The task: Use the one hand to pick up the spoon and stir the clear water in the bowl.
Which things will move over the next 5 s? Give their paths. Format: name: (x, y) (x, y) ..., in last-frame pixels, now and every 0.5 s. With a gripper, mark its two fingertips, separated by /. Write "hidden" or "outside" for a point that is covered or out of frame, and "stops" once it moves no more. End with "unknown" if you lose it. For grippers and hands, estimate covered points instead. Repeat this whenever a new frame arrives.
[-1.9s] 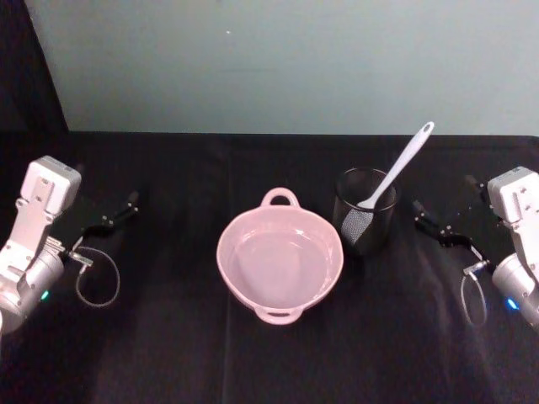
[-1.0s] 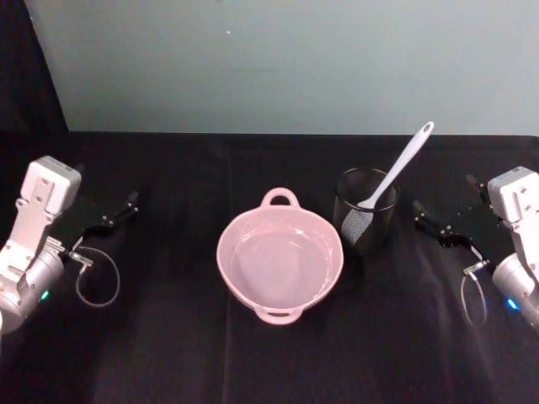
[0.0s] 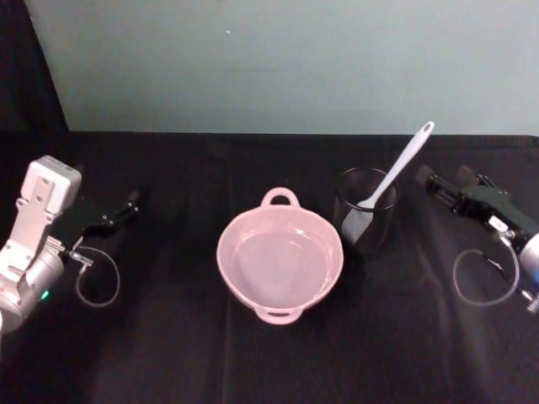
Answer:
white silicone spatula spoon: (385, 185) (385, 185) (385, 185) (385, 185) (385, 185) (385, 181) (386, 178) (377, 146) (365, 106) (332, 152) (299, 199)
robot's right gripper: (419, 172)/(457, 171) (402, 152)/(434, 165) (385, 141)/(419, 153) (384, 139)/(418, 151) (389, 141)/(412, 149) (400, 145)/(406, 147) (402, 143)/(407, 144) (409, 102)/(415, 101) (372, 61)/(378, 59) (301, 148)/(306, 143) (291, 192)/(296, 187)

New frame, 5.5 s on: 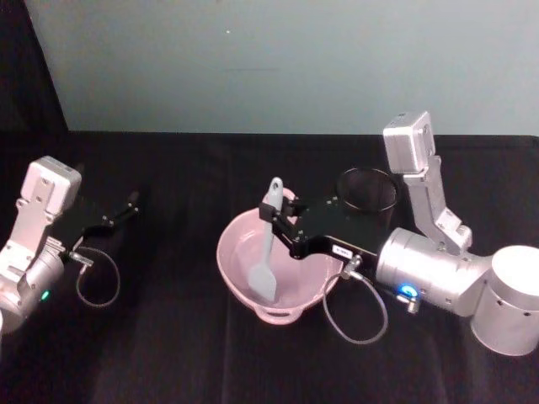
white silicone spatula spoon: (266, 245) (275, 222) (290, 207) (298, 207) (277, 209) (256, 211) (268, 197) (295, 195) (287, 221) (256, 229) (253, 200)
robot's right gripper: (261, 211)/(266, 206) (251, 183)/(257, 179) (283, 161)/(289, 158) (296, 182)/(301, 178) (263, 208)/(269, 204) (238, 181)/(244, 178) (258, 154)/(264, 151) (299, 147)/(305, 144) (282, 186)/(288, 182) (244, 187)/(249, 184) (248, 156)/(254, 153)

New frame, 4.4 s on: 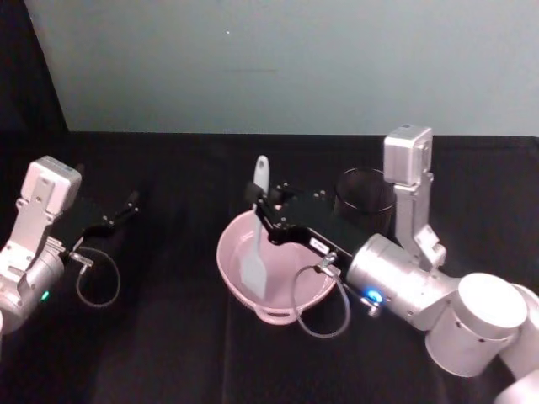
white silicone spatula spoon: (257, 232) (253, 204) (281, 199) (298, 209) (265, 232) (254, 207) (284, 185) (302, 202) (294, 221) (290, 206) (285, 191)
robot's right gripper: (248, 190)/(253, 186) (242, 160)/(248, 157) (288, 140)/(294, 137) (297, 170)/(303, 167) (251, 194)/(257, 191) (240, 164)/(247, 161) (281, 138)/(288, 135) (308, 154)/(314, 151) (264, 199)/(270, 195) (238, 176)/(244, 173) (267, 148)/(274, 145)

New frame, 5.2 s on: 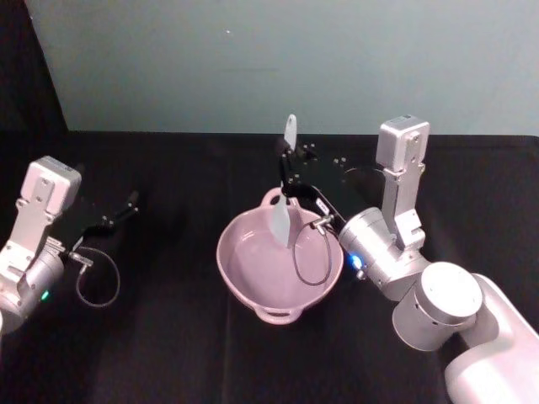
white silicone spatula spoon: (284, 186) (309, 200) (286, 239) (255, 226) (273, 196) (296, 198) (318, 183) (356, 138) (379, 121) (392, 124) (389, 144)
robot's right gripper: (282, 143)/(288, 141) (306, 161)/(312, 158) (273, 198)/(279, 195) (245, 184)/(251, 181) (268, 154)/(275, 152) (296, 154)/(303, 151) (316, 138)/(322, 136) (366, 86)/(372, 86) (403, 61)/(409, 62) (412, 77)/(418, 79) (403, 113)/(408, 115)

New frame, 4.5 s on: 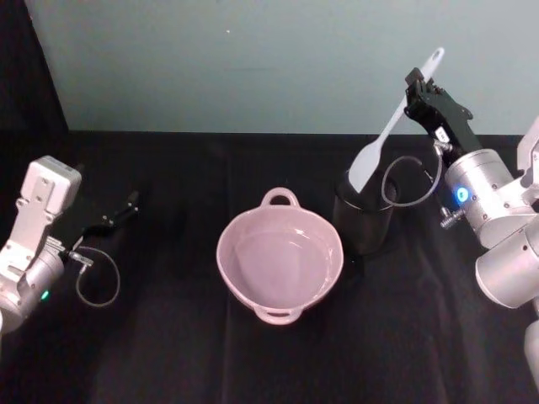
white silicone spatula spoon: (392, 124) (389, 144) (386, 163) (384, 180) stops
robot's right gripper: (412, 77)/(418, 79) (403, 113)/(408, 115) (397, 131)/(403, 133) (402, 138)/(408, 141) (401, 142)/(406, 144) (394, 139)/(411, 146) (386, 134)/(422, 147) (396, 145)/(438, 156) (421, 162)/(464, 164) (449, 169)/(494, 168) (440, 177)/(486, 172)

